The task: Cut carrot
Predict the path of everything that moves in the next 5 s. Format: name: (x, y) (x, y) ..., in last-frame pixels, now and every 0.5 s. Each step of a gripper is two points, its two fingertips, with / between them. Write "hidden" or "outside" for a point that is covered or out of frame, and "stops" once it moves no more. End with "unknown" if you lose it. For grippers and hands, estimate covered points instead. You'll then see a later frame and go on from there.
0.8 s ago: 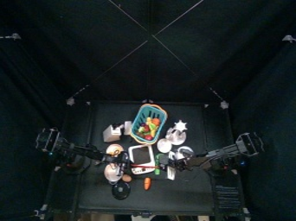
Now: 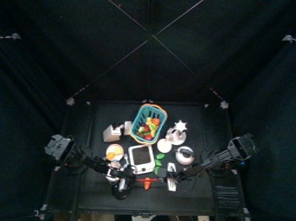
orange carrot tip half: (147, 186) (147, 186) (147, 186) (148, 188) (153, 195) (155, 200) (154, 214) hidden hidden hidden hidden

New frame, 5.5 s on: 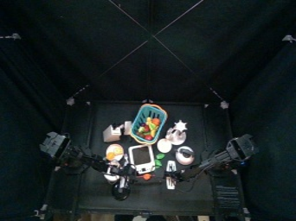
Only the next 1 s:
robot's left gripper: (141, 177)/(138, 186) (138, 171)/(137, 180) (135, 164)/(134, 173)

